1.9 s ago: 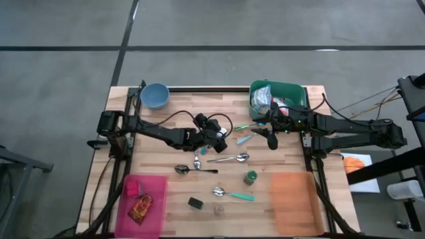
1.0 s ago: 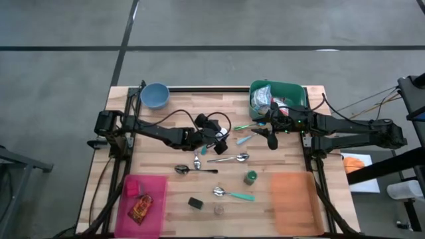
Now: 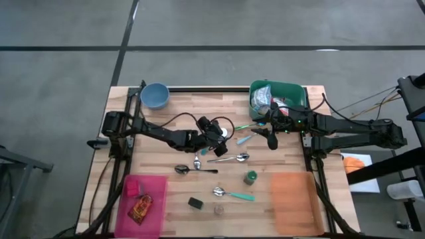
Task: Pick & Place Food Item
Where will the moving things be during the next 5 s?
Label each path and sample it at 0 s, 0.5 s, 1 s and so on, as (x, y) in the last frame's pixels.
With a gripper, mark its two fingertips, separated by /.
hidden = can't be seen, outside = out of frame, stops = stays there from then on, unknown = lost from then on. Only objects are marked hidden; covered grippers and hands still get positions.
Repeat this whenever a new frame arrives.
white-lidded jar: (222, 134) (222, 134) (222, 134) (220, 133) (217, 131) (213, 128) (192, 137) (175, 155) (163, 174) (151, 187) (152, 182)
robot's left gripper: (218, 124)/(227, 137) (220, 124)/(227, 136) (222, 126)/(226, 133) (221, 126)/(226, 133) (221, 126)/(226, 133) (213, 120)/(218, 127) (188, 128)/(195, 135) (175, 145)/(181, 154) (164, 166)/(168, 176) (151, 177)/(154, 188) (152, 172)/(156, 181)

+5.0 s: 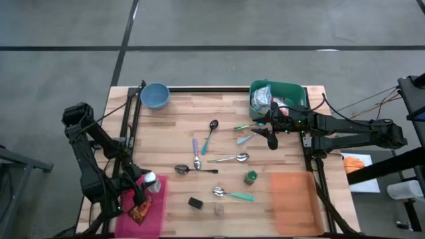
robot's left gripper: (152, 172)/(156, 181) (155, 171)/(158, 180) (155, 171)/(159, 183) (154, 174)/(159, 188) (159, 173)/(163, 189) (171, 165)/(174, 183) (188, 182)/(185, 199) (196, 193)/(191, 209) (197, 197)/(193, 213) (199, 200)/(195, 216) (198, 201)/(195, 214)

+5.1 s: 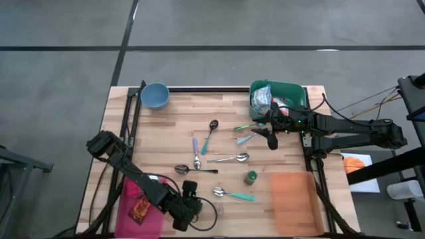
dark spice bottle: (195, 204) (195, 205) (189, 205) (183, 205) (162, 203) (154, 201) stops
robot's left gripper: (198, 202)/(195, 213) (198, 204)/(196, 210) (198, 203)/(197, 209) (186, 202)/(186, 209) (159, 199)/(161, 205) (150, 199)/(154, 202) (149, 200)/(153, 201) (151, 200)/(156, 201) (150, 200)/(155, 201) (146, 200)/(157, 202) (144, 200)/(159, 203)

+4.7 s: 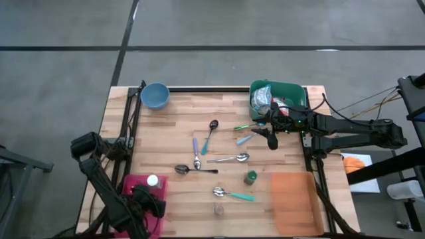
robot's left gripper: (145, 200)/(157, 202) (144, 200)/(159, 203) (147, 196)/(161, 202) (169, 187)/(175, 204) (193, 206)/(190, 227) (204, 206)/(198, 225) (218, 206)/(212, 224) (223, 206)/(218, 223) (224, 204)/(219, 221) (224, 204)/(220, 221) (223, 209)/(220, 218)

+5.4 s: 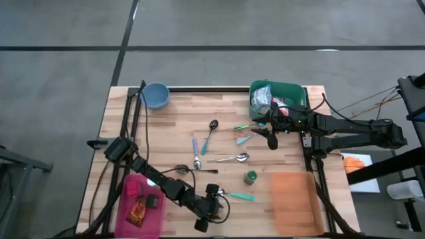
small clear spice jar: (218, 212) (218, 212) (215, 209) (206, 202) (189, 194) (169, 187) (157, 193) (153, 206) (151, 214) (153, 216) (155, 217)
robot's left gripper: (223, 209)/(220, 218) (223, 209)/(220, 218) (223, 209)/(220, 218) (218, 202)/(216, 211) (195, 189)/(196, 198) (175, 181)/(177, 189) (160, 189)/(163, 197) (150, 202)/(153, 210) (154, 212)/(157, 220) stops

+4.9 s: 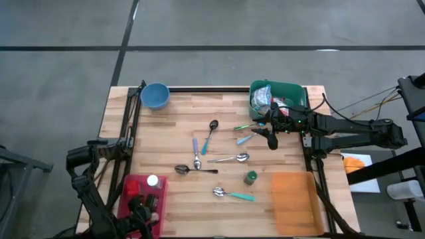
robot's left gripper: (157, 213)/(159, 221) (156, 212)/(160, 223) (154, 213)/(159, 225) (154, 213)/(158, 227) (165, 202)/(168, 216) (190, 181)/(195, 195) (208, 177)/(209, 191) (207, 161)/(207, 176) (206, 133)/(205, 146) stops

